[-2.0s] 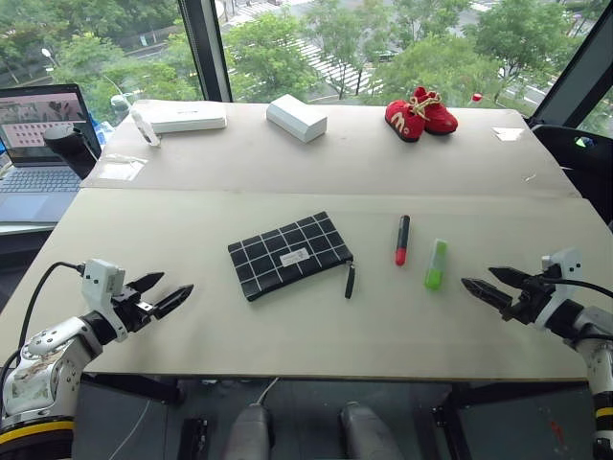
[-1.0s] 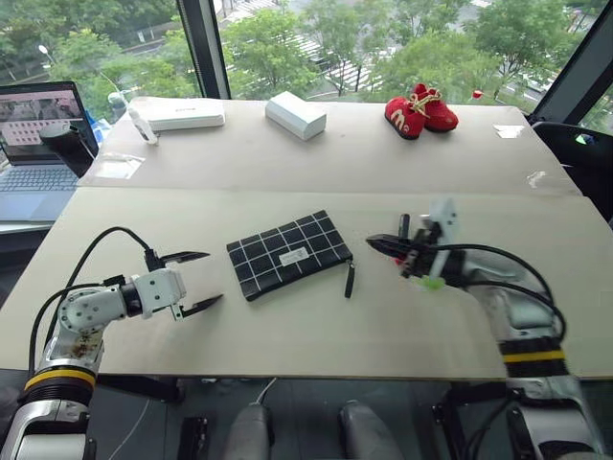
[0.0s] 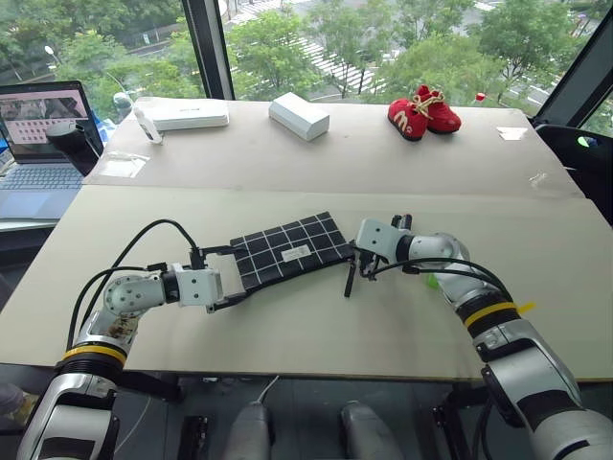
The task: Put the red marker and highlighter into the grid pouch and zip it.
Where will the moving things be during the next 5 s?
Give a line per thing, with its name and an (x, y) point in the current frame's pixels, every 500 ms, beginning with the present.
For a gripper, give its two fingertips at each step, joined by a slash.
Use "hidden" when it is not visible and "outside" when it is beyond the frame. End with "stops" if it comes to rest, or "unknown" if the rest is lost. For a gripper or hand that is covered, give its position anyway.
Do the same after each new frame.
black grid pouch: (293, 252) (291, 251) (291, 251) (290, 251) (291, 250) (292, 249) (292, 241) (292, 227) (292, 214) stops
left gripper: (247, 249)/(256, 290) (246, 249)/(256, 290) (246, 249)/(256, 290) (247, 249)/(256, 290) (256, 245)/(263, 286) (265, 242)/(271, 282) (270, 235)/(274, 268) (271, 225)/(274, 246) (273, 215)/(275, 223) stops
right gripper: (349, 242)/(345, 246) (356, 203)/(353, 207) (346, 235)/(343, 239) (346, 219)/(343, 223) (341, 235)/(338, 239) (336, 251)/(332, 255) (341, 241)/(334, 248) (350, 219)/(339, 231) (359, 197)/(344, 215) (361, 206)/(343, 219) (351, 218)/(333, 223)

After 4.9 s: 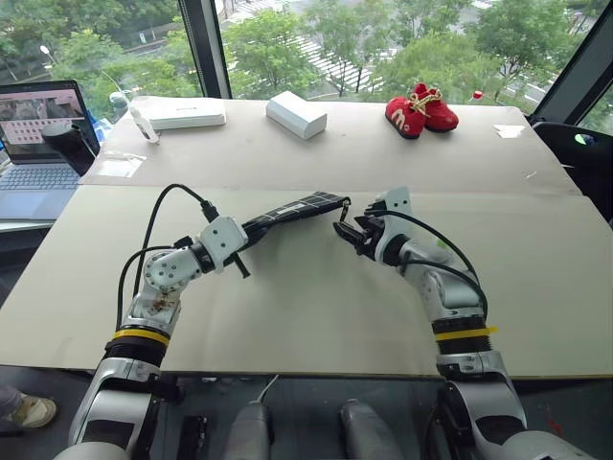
black grid pouch: (291, 211) (298, 213) (296, 217) (298, 215) (300, 214) (304, 214) (306, 216) stops
green highlighter: (437, 263) (437, 263) (437, 263) (437, 263) (437, 263) (437, 263) (439, 264) (439, 264) (439, 264) (439, 264) (442, 228)
left gripper: (272, 218)/(274, 223) (280, 217)/(282, 221) (278, 218)/(280, 223) (280, 218)/(282, 223) (281, 218)/(283, 223) (284, 219)/(286, 224) (285, 224)/(287, 229) stops
right gripper: (354, 218)/(333, 223) (338, 218)/(332, 220) (315, 230)/(311, 233) (334, 234)/(327, 246) (353, 238)/(342, 259) (423, 221)/(399, 237) (455, 246)/(427, 253) (459, 253)/(430, 259) (460, 255)/(429, 258) (451, 260)/(421, 262) (448, 232)/(429, 235)

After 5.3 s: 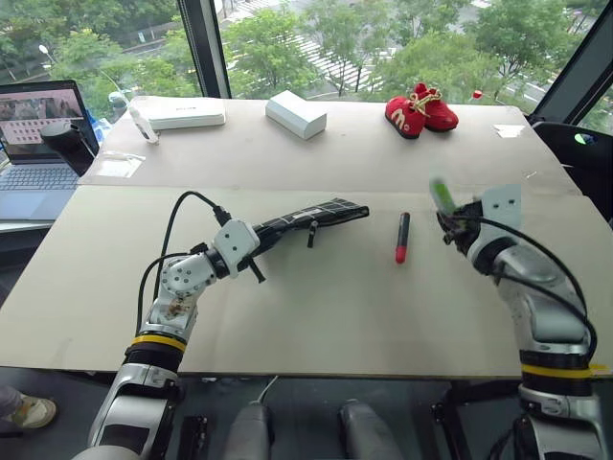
black grid pouch: (308, 218) (311, 222) (312, 223) (311, 215) (309, 219) (305, 225) (303, 227) (303, 226) (316, 227) (319, 234) (319, 238)
green highlighter: (444, 201) (389, 219) (375, 230) (377, 225) (372, 226) hidden hidden (316, 236) (333, 229) (340, 233) (341, 236)
left gripper: (286, 224)/(288, 229) (288, 227)/(290, 232) (289, 228)/(291, 233) (294, 231)/(296, 236) (294, 240)/(296, 244) (295, 243)/(297, 248) (296, 240)/(298, 245) (297, 236)/(298, 240) (297, 233)/(299, 238) (298, 235)/(300, 240) (297, 239)/(299, 243)
right gripper: (446, 209)/(437, 213) (395, 215)/(387, 231) (382, 224)/(375, 241) (384, 219)/(377, 235) (378, 220)/(371, 235) (337, 228)/(333, 242) (315, 226)/(311, 246) (319, 215)/(311, 248) (367, 199)/(350, 237) (402, 216)/(376, 233) (413, 242)/(383, 243)

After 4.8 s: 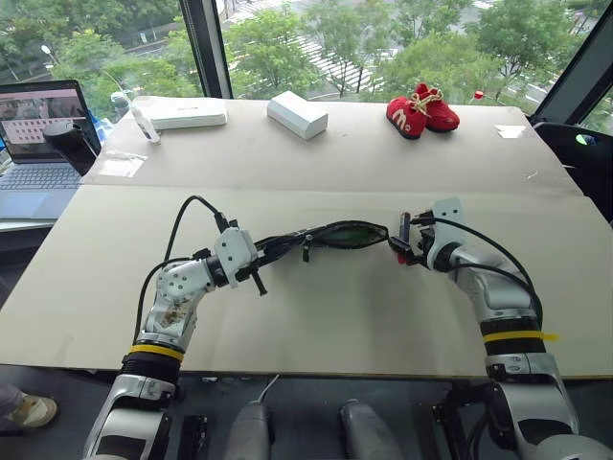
red and black marker: (404, 239) (413, 212) (414, 185) (391, 234) (367, 246) (339, 245) (347, 237) (333, 241) hidden hidden hidden
right gripper: (417, 233)/(388, 239) (418, 218)/(398, 221) (421, 191)/(414, 198) (395, 230)/(392, 241) (366, 241)/(364, 251) (326, 239)/(324, 249) (342, 218)/(335, 247) (406, 180)/(388, 211) (367, 210)/(350, 236) (328, 239)/(311, 260) (312, 246)/(295, 266)

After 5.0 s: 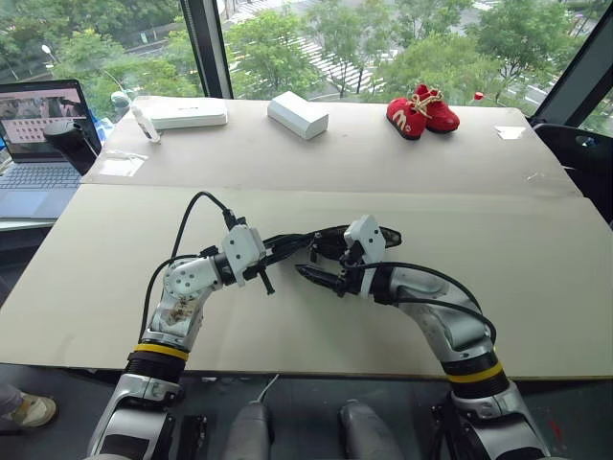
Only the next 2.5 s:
black grid pouch: (330, 240) (330, 238) (335, 237) (338, 233) (334, 238) (356, 252)
left gripper: (307, 236)/(309, 241) (307, 236)/(309, 241) (312, 238)/(314, 243) (317, 241)/(318, 246) (310, 238)/(312, 243) (329, 250)/(330, 255)
right gripper: (312, 246)/(295, 266) (311, 249)/(306, 255) (358, 243)/(354, 247) (402, 235)/(398, 239) (413, 254)/(399, 267) (454, 259)/(439, 277)

